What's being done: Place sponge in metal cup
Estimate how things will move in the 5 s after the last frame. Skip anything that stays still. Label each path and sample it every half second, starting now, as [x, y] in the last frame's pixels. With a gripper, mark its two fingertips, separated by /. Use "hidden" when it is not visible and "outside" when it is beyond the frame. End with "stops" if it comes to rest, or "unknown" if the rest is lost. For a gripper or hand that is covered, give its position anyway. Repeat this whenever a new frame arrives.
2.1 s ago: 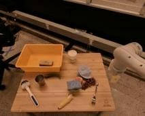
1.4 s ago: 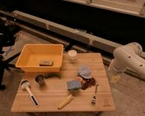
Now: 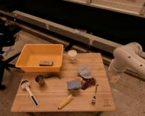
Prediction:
robot's right gripper: [111, 81]/[107, 68] [109, 84]/[104, 70] [94, 90]/[88, 76] [82, 91]/[75, 78] [78, 89]/[71, 77] [76, 89]/[69, 78] [76, 88]/[69, 76] [76, 87]/[70, 76] [76, 88]/[71, 77] [77, 88]/[71, 77] [75, 86]/[73, 81]

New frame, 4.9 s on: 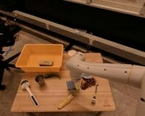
blue sponge: [74, 85] [74, 85] [73, 83] [67, 91] [67, 91] [67, 89] [59, 83] [50, 79] [43, 78] [38, 77] [36, 76]
robot's right gripper: [76, 87]/[72, 80] [75, 83]/[74, 82] [74, 82]/[73, 81] [68, 88]/[68, 87] [68, 88]/[68, 87] [68, 86]/[68, 85] [60, 80]/[60, 79] [52, 77]/[51, 76] [44, 75]/[43, 74] [36, 75]/[36, 74] [38, 74]/[36, 73]

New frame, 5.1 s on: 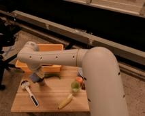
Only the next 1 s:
robot's right gripper: [39, 75]/[36, 73] [42, 79]/[32, 71] [43, 79]/[32, 70]

